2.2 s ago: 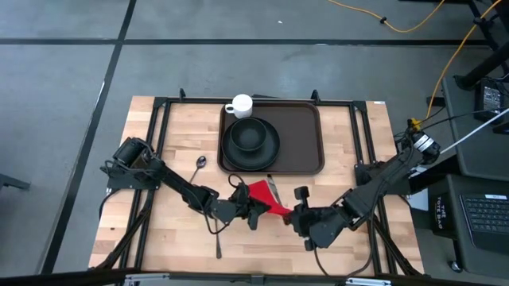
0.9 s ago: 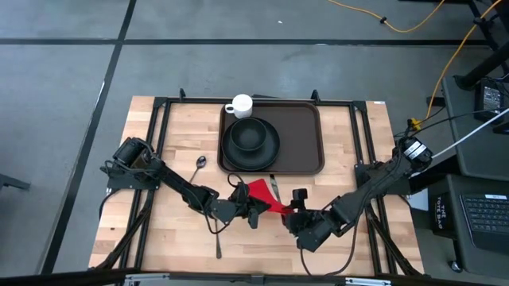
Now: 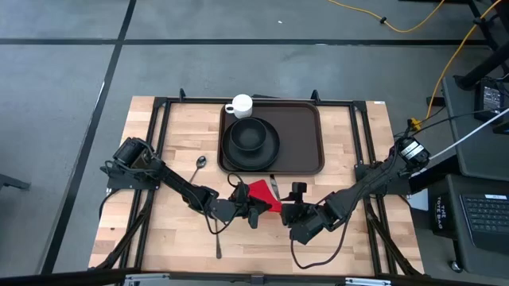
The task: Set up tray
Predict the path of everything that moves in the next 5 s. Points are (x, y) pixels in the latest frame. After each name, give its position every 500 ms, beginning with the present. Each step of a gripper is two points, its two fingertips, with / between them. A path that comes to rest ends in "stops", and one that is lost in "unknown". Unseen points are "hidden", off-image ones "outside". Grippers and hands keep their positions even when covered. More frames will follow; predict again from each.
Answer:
red napkin: (264, 198) (263, 198) (262, 199) (261, 200) (261, 201) (265, 201) (270, 196) (276, 179) (287, 157) (298, 140) (298, 132)
robot's left gripper: (271, 205)/(271, 205) (271, 205)/(271, 205) (271, 205)/(271, 205) (273, 206)/(273, 206) (272, 208)/(273, 209) (271, 214)/(272, 218) (256, 205)/(258, 210) (245, 185)/(247, 190) (247, 172)/(247, 174) (247, 161)/(247, 162) (248, 163)/(248, 164)
robot's right gripper: (281, 214)/(282, 201) (282, 214)/(282, 203) (282, 213)/(283, 208) (283, 210)/(283, 209) (283, 210)/(283, 209) (285, 209)/(285, 208) (287, 197)/(288, 196) (296, 172)/(296, 171) (308, 144)/(308, 143) (316, 134)/(316, 133) (313, 119)/(313, 118)

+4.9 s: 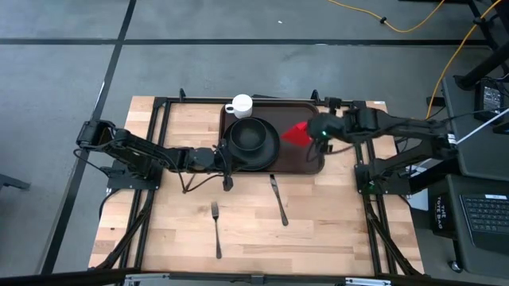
red napkin: (298, 133) (298, 126) (298, 118) (297, 114) (296, 117) (296, 119) (297, 123) stops
robot's right gripper: (315, 123)/(315, 122) (312, 99)/(312, 98) (307, 101)/(307, 100) (305, 111)/(305, 110) (304, 116)/(304, 115) (303, 124)/(303, 123) (304, 135)/(304, 134) (302, 138)/(302, 137) (299, 139)/(299, 138) stops

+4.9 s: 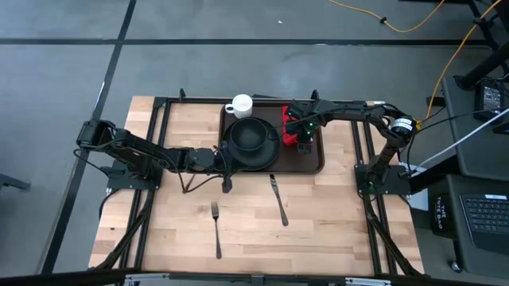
robot's left gripper: (248, 167)/(248, 167) (248, 167)/(248, 167) (248, 167)/(248, 167) (248, 167)/(248, 167) (248, 167)/(248, 167) (248, 167)/(248, 167) (248, 167)/(248, 167) (246, 165)/(246, 165) (233, 164)/(233, 164) (226, 167)/(226, 167) (226, 175)/(226, 175)
robot's right gripper: (299, 142)/(299, 140) (299, 143)/(300, 141) (297, 144)/(298, 141) (299, 148)/(300, 144) (297, 147)/(298, 143) (298, 151)/(299, 146) (299, 152)/(300, 147) (302, 135)/(302, 133) (303, 137)/(303, 137) (288, 162)/(288, 162) (283, 172)/(284, 171)

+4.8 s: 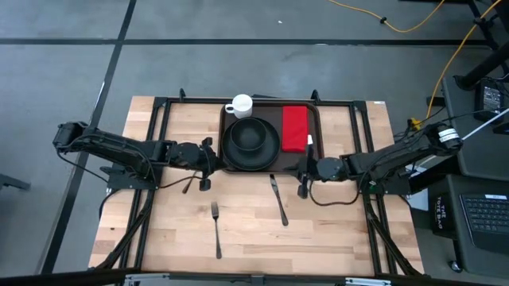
robot's left gripper: (228, 167)/(228, 167) (220, 185)/(220, 185) (218, 188)/(217, 193) (214, 191)/(212, 202) (213, 200)/(212, 210) (213, 202)/(212, 211) (214, 198)/(213, 207) (214, 199)/(213, 208) stops

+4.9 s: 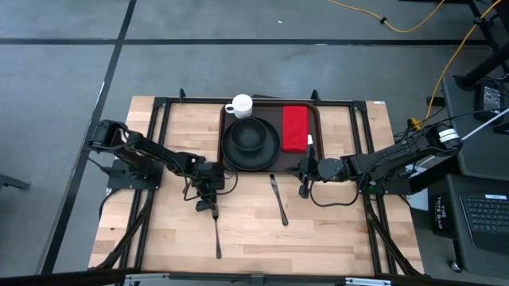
metal fork: (216, 230) (216, 231) (215, 232) (214, 233) (232, 214) (246, 192) (249, 161) (250, 141) (249, 139) stops
robot's left gripper: (214, 203)/(214, 210) (214, 204)/(213, 210) (214, 204)/(213, 208) (212, 208)/(212, 208) (223, 202)/(223, 203) (234, 176)/(234, 176) (234, 147)/(234, 147) (232, 137)/(232, 137) (232, 136)/(232, 136) stops
robot's right gripper: (284, 171)/(284, 170) (284, 171)/(284, 170) (284, 171)/(284, 170) (284, 171)/(284, 170) (284, 171)/(284, 170) (283, 170)/(283, 170) (279, 153)/(279, 152) (270, 154)/(270, 154) (259, 156)/(259, 154) (254, 153)/(256, 146) (254, 145)/(256, 138)

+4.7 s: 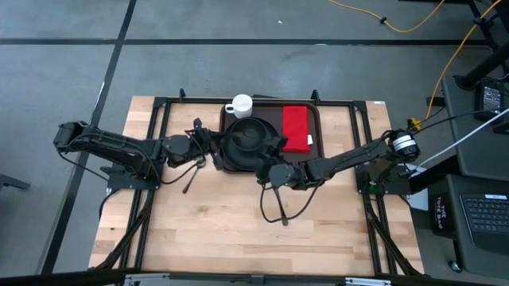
metal fork: (248, 137) (247, 135) (246, 134) (246, 133) (246, 134) (246, 134) (246, 134) (247, 135) (248, 135) (271, 146) (284, 147)
robot's left gripper: (232, 134)/(232, 134) (232, 131)/(232, 131) (232, 131)/(232, 131) (232, 130)/(232, 130) (232, 131)/(232, 131) (233, 132)/(233, 132) (233, 133)/(233, 133) (233, 133)/(235, 137) (225, 134)/(228, 141) (216, 143)/(217, 146) (211, 152)/(211, 152)
robot's right gripper: (254, 149)/(257, 143) (253, 142)/(256, 135) (252, 137)/(254, 130) (251, 136)/(253, 129) (251, 134)/(252, 131) (252, 133)/(252, 132) (252, 133)/(252, 133) (252, 133)/(253, 132) (253, 135)/(253, 134) (266, 144)/(267, 143) (275, 143)/(276, 142)

